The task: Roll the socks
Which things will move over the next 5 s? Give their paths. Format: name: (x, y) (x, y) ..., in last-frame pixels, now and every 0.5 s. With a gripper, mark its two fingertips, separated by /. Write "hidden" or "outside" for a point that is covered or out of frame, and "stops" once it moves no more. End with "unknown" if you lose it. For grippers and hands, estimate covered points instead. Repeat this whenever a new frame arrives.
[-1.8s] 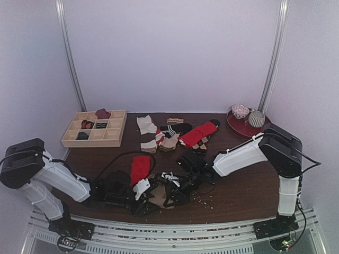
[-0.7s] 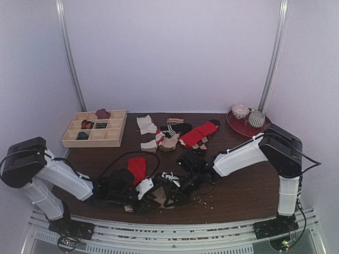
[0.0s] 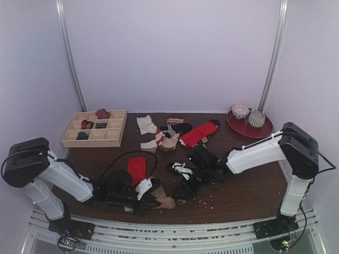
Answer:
tan sock: (159, 195) (159, 195) (159, 194) (166, 194) (173, 195) (172, 196) (171, 196) (170, 196) (169, 196) (167, 195) (164, 194)
left gripper: (161, 204)/(160, 203) (161, 204)/(160, 203) (161, 204)/(160, 203) (162, 204)/(161, 202) (172, 206)/(172, 203) (172, 207)/(172, 205) (171, 207)/(172, 205) (171, 207)/(172, 205) (170, 208)/(171, 205) (165, 207)/(165, 204) (154, 204)/(152, 199)
right gripper: (173, 197)/(176, 199) (161, 186)/(165, 190) (163, 182)/(169, 187) (177, 180)/(184, 187) (179, 179)/(186, 186) (181, 189)/(186, 194) (181, 207)/(185, 209) (178, 210)/(181, 212) (175, 210)/(178, 212) (172, 207)/(175, 209) (168, 203)/(170, 205)

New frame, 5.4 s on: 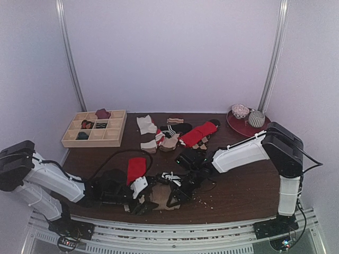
tan sock: (164, 196) (165, 197) (165, 198) (166, 198) (165, 198) (165, 198) (164, 198) (162, 198) (158, 200) stops
left gripper: (158, 205)/(150, 199) (162, 210)/(156, 200) (166, 213)/(161, 200) (167, 210)/(163, 203) (169, 208)/(169, 206) (169, 207)/(170, 205) (169, 207)/(170, 205) (166, 207)/(166, 205) (154, 203)/(155, 201) (155, 210)/(151, 199) (160, 213)/(155, 200)
right gripper: (167, 205)/(169, 207) (168, 206)/(170, 208) (168, 207)/(170, 209) (172, 207)/(174, 209) (179, 206)/(183, 210) (179, 208)/(185, 212) (173, 209)/(177, 212) (169, 206)/(172, 208) (165, 206)/(167, 208) stops

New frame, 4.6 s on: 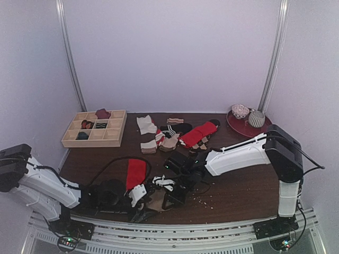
left gripper: (158, 213)/(151, 199) (160, 212)/(157, 200) (163, 210)/(162, 206) (164, 208)/(164, 206) (165, 208)/(165, 206) (165, 208)/(165, 206) (164, 208)/(165, 206) (164, 209)/(164, 206) (163, 209)/(164, 206) (151, 210)/(151, 207) (151, 208)/(152, 205)
right gripper: (163, 207)/(165, 210) (164, 207)/(166, 210) (167, 208)/(169, 210) (180, 205)/(186, 209) (175, 208)/(179, 211) (171, 208)/(176, 210) (169, 207)/(173, 209) (167, 206)/(171, 208) (166, 204)/(169, 206) (159, 207)/(161, 209) (158, 207)/(160, 209)

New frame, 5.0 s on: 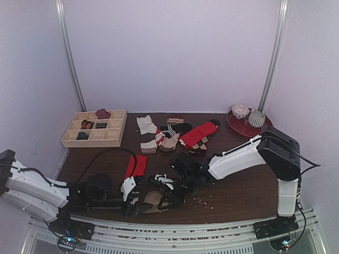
tan sock: (155, 203) (155, 203) (156, 203) (159, 204) (159, 204) (158, 204) (157, 203) (157, 202) (158, 202) (162, 201) (167, 201)
left gripper: (151, 207)/(153, 205) (155, 208)/(150, 198) (156, 207)/(152, 201) (158, 207)/(159, 205) (159, 207)/(159, 205) (156, 206)/(157, 204) (152, 206)/(152, 202) (157, 211)/(151, 198) (157, 207)/(152, 199) (161, 205)/(160, 203) (164, 205)/(165, 203)
right gripper: (158, 207)/(160, 210) (158, 207)/(160, 210) (160, 208)/(162, 210) (173, 208)/(179, 212) (164, 209)/(169, 211) (162, 208)/(166, 211) (160, 207)/(163, 209) (160, 205)/(162, 208) (160, 205)/(163, 207) (167, 204)/(170, 207) (178, 205)/(183, 209)

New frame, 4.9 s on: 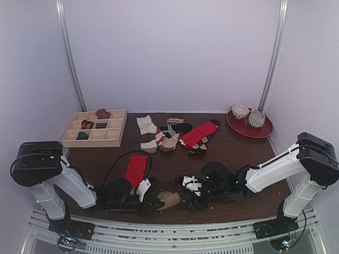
tan sock: (167, 201) (167, 201) (167, 201) (166, 201) (165, 202) (160, 201) stops
left gripper: (164, 205)/(165, 203) (164, 205)/(165, 203) (165, 205)/(165, 203) (165, 206)/(166, 203) (165, 206)/(166, 204) (160, 213)/(153, 200) (159, 212)/(151, 198) (160, 211)/(149, 199) (160, 211)/(150, 204) (160, 210)/(156, 205) (159, 209)/(158, 206)
right gripper: (179, 205)/(183, 208) (173, 208)/(179, 211) (173, 208)/(177, 211) (171, 208)/(175, 210) (170, 207)/(173, 210) (164, 204)/(167, 206) (162, 204)/(164, 206) stops

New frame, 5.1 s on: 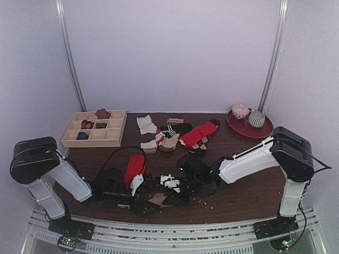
tan sock: (160, 200) (160, 200) (160, 200) (160, 199) (160, 199) (160, 199) (158, 198) (158, 198) (158, 198) (159, 197) (163, 194)
red sock with beige cuff: (131, 182) (131, 182) (130, 183) (131, 183) (131, 183) (130, 183) (124, 182) stops
left gripper: (158, 208)/(159, 206) (160, 207)/(161, 204) (160, 207)/(160, 205) (161, 206)/(162, 204) (160, 206)/(161, 204) (159, 206)/(160, 203) (153, 205)/(154, 202) (158, 205)/(159, 202) (158, 202)/(160, 198) (159, 200)/(161, 197) (162, 196)/(163, 193)
right gripper: (162, 203)/(164, 205) (162, 203)/(164, 205) (163, 202)/(165, 204) (164, 201)/(166, 203) (163, 201)/(165, 203) (163, 201)/(165, 203) (162, 200)/(164, 203) (162, 200)/(164, 203) (162, 200)/(164, 202) (162, 199)/(164, 202) (175, 195)/(178, 198)

